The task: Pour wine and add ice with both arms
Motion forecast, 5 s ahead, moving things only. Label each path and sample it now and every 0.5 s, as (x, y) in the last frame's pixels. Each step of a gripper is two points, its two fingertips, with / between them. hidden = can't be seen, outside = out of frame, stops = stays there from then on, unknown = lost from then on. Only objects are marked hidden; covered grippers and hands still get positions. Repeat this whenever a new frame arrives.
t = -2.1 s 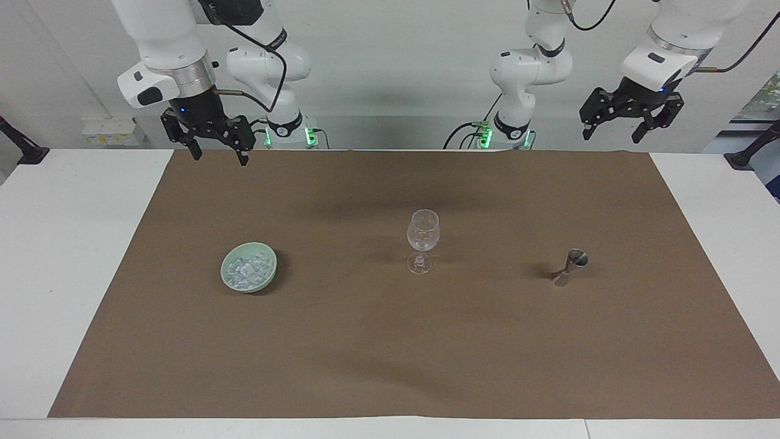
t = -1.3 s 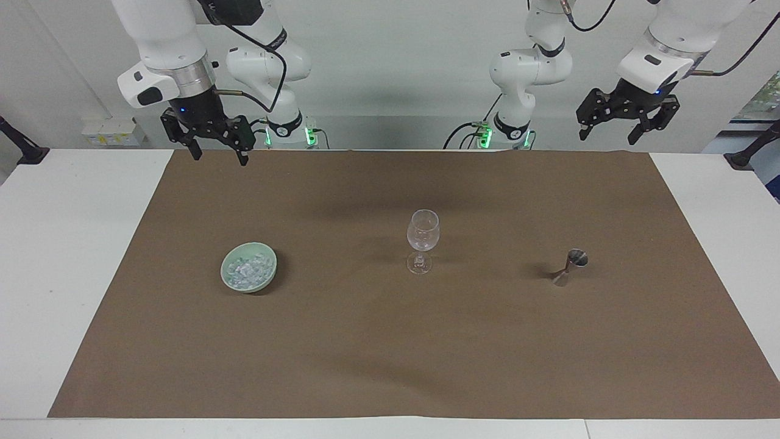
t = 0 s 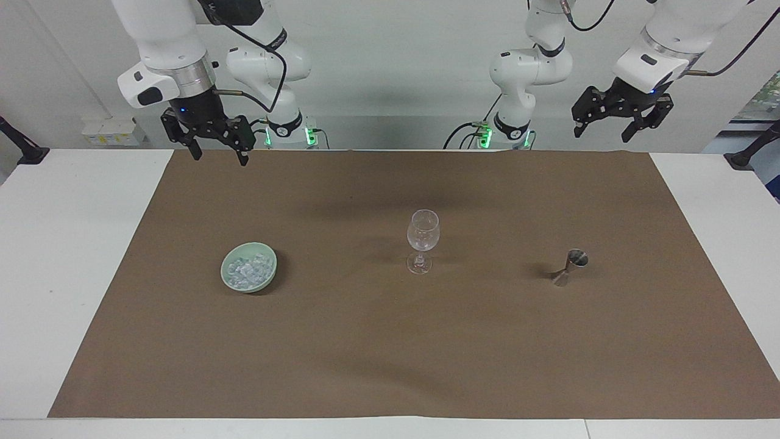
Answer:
robot's left gripper: (578, 134)/(623, 138) (581, 135)/(624, 139) (579, 147)/(618, 143) (581, 160)/(615, 151) (580, 172)/(607, 159) (599, 180)/(614, 162) (609, 201)/(610, 175) (638, 233)/(626, 203) (643, 241)/(628, 211) (644, 244)/(628, 213) (629, 253)/(616, 223)

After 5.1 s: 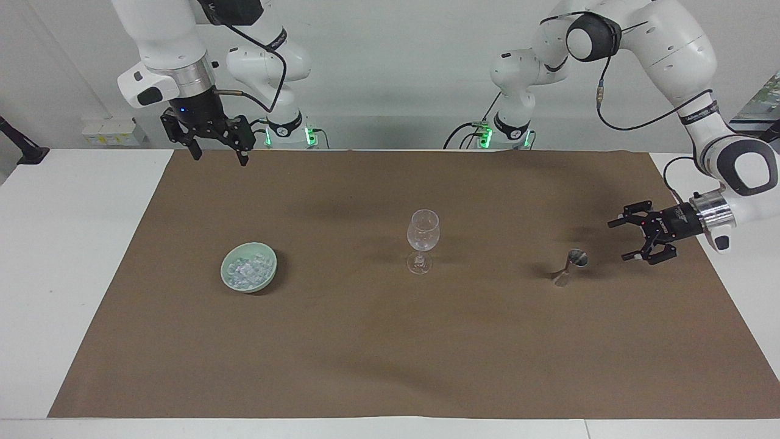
robot's left gripper: (622, 258)/(609, 228) (608, 272)/(593, 242) (591, 290)/(575, 260) (580, 294)/(566, 264) (577, 293)/(563, 263) (575, 291)/(562, 264) (575, 286)/(565, 262) (572, 284)/(564, 264) (567, 278)/(564, 270) (566, 277)/(563, 270) (577, 271)/(574, 264)

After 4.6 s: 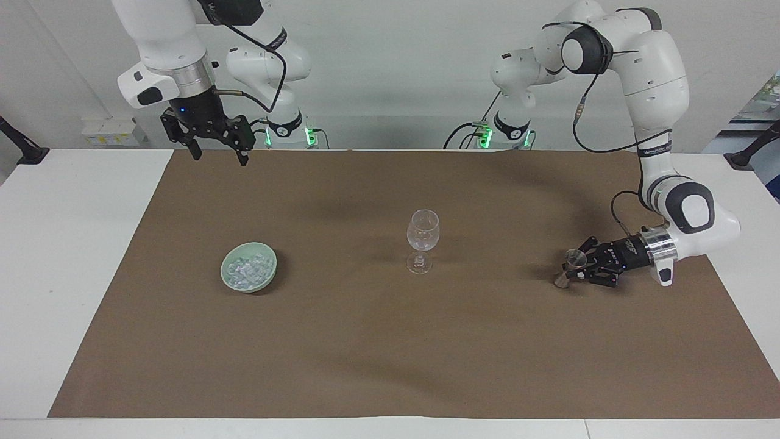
steel jigger: (569, 268) (575, 262) (572, 255) (552, 248) (522, 245) (501, 239) (488, 231) (477, 226) (467, 220) (459, 216) (452, 214)
robot's left gripper: (567, 276)/(564, 269) (580, 268)/(576, 261) (568, 264)/(565, 257) (549, 256)/(547, 248) (520, 255)/(518, 247) (497, 248)/(496, 240) (485, 242)/(484, 234) (472, 239)/(471, 231) (464, 230)/(463, 223) (458, 227)/(458, 219) (451, 224)/(451, 216)

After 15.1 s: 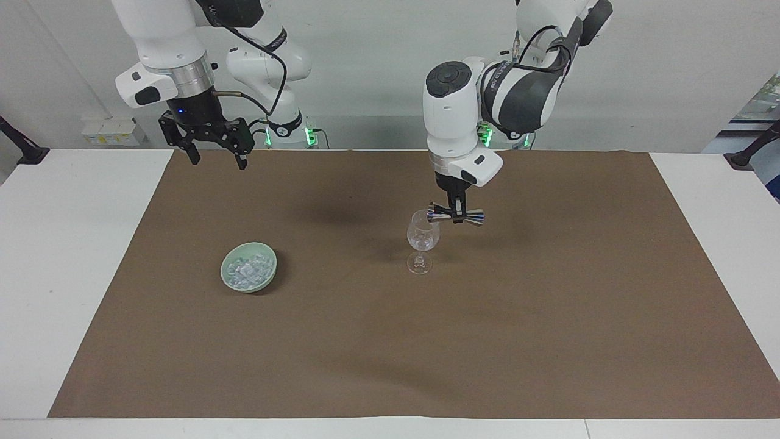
steel jigger: (456, 215) (456, 215) (458, 217) (458, 218) (451, 213) (459, 210) (483, 209) (515, 209) (539, 204) (547, 206) (556, 212)
robot's left gripper: (458, 222)/(457, 215) (458, 222)/(457, 215) (461, 224)/(459, 218) (462, 225)/(460, 219) (454, 221)/(452, 214) (460, 217)/(460, 210) (483, 217)/(484, 209) (515, 219)/(516, 211) (539, 212)/(540, 205) (545, 214)/(547, 208) (552, 221)/(553, 215)
robot's right gripper: (199, 162)/(242, 167) (199, 163)/(242, 167) (200, 164)/(243, 168) (196, 164)/(239, 168) (193, 165)/(236, 169) (193, 166)/(236, 169) (194, 203)/(235, 206) (211, 242)/(248, 245) (223, 262)/(258, 265) (227, 269)/(262, 271) (236, 271)/(258, 272)

